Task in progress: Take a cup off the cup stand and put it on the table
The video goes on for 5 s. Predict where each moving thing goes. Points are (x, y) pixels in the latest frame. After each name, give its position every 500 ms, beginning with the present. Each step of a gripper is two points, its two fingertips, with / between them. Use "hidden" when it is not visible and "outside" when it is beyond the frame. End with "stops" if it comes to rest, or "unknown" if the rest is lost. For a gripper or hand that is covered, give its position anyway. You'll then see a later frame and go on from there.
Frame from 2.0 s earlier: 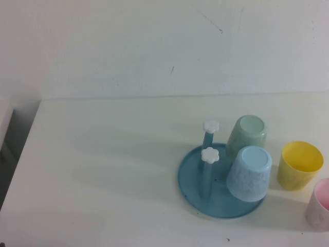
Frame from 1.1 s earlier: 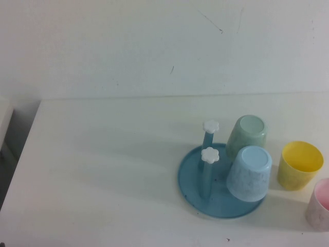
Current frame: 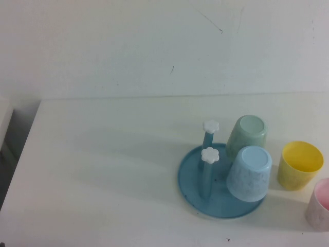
robot's left gripper: outside outside outside outside outside outside (96, 143)/(96, 143) (231, 170)/(231, 170) (246, 146)/(279, 168) (236, 151)/(268, 173) (237, 159)/(265, 178)

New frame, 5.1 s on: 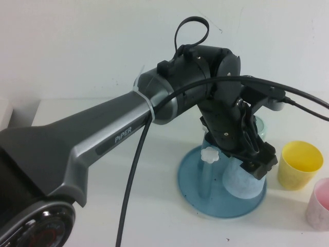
light blue cup: (245, 172) (263, 147) (292, 111) hidden hidden hidden hidden hidden (328, 56) (280, 96) (201, 148)
robot's left gripper: (238, 160)/(263, 177) (252, 136)/(278, 154) (306, 81)/outside outside outside outside outside outside (296, 29)/(297, 29) (160, 151)/(160, 151) (107, 232)/(107, 232)
robot's right gripper: outside outside outside outside outside outside outside outside outside (323, 99)/(323, 98) (184, 175)/(185, 174)

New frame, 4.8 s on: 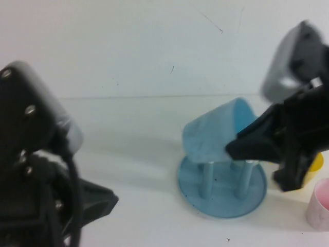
light blue cup: (220, 131) (172, 172) (160, 185) (157, 189) stops
robot's left gripper: (117, 203)/(118, 203) outside (110, 246)/(110, 246) (81, 210)/(81, 210) (20, 193)/(20, 193) (34, 207)/(35, 207) (35, 208)/(35, 208) (35, 209)/(35, 209) (10, 211)/(10, 211) outside outside
robot's right gripper: (231, 148)/(231, 146) (166, 184)/(166, 183) (163, 197)/(164, 193) (161, 185)/(165, 174) (210, 147)/(210, 146) outside outside outside outside outside outside

